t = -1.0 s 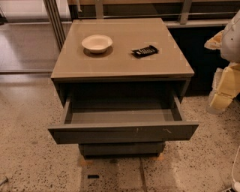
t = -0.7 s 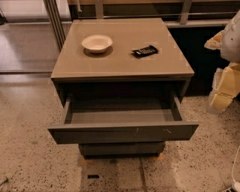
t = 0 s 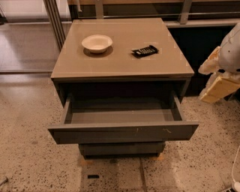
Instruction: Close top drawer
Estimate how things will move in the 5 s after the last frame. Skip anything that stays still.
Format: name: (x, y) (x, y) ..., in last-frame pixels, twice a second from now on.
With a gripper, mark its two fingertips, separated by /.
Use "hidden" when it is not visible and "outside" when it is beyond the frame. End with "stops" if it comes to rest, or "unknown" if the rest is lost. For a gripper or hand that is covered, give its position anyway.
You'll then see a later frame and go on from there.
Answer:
robot gripper: (200, 71)/(203, 99) (187, 97)/(189, 108) (179, 114)/(181, 118) (173, 127)/(175, 130) (169, 133)/(170, 136) (165, 135)/(167, 138) (161, 138)/(163, 141) (161, 138)/(163, 141) (162, 136)/(163, 139) (160, 131)/(161, 134) (159, 129)/(159, 132)

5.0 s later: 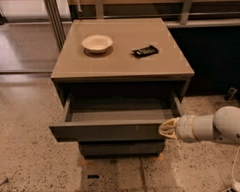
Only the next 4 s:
gray drawer: (123, 117) (123, 112) (123, 107) (123, 103) (122, 99) (122, 97) stops
robot gripper: (159, 129)/(159, 132) (157, 124)/(158, 127) (156, 118)/(156, 121) (153, 112)/(154, 115) (151, 107)/(151, 109) (149, 104)/(150, 107) (151, 105)/(152, 108) (155, 107)/(156, 110) (159, 110)/(160, 113)

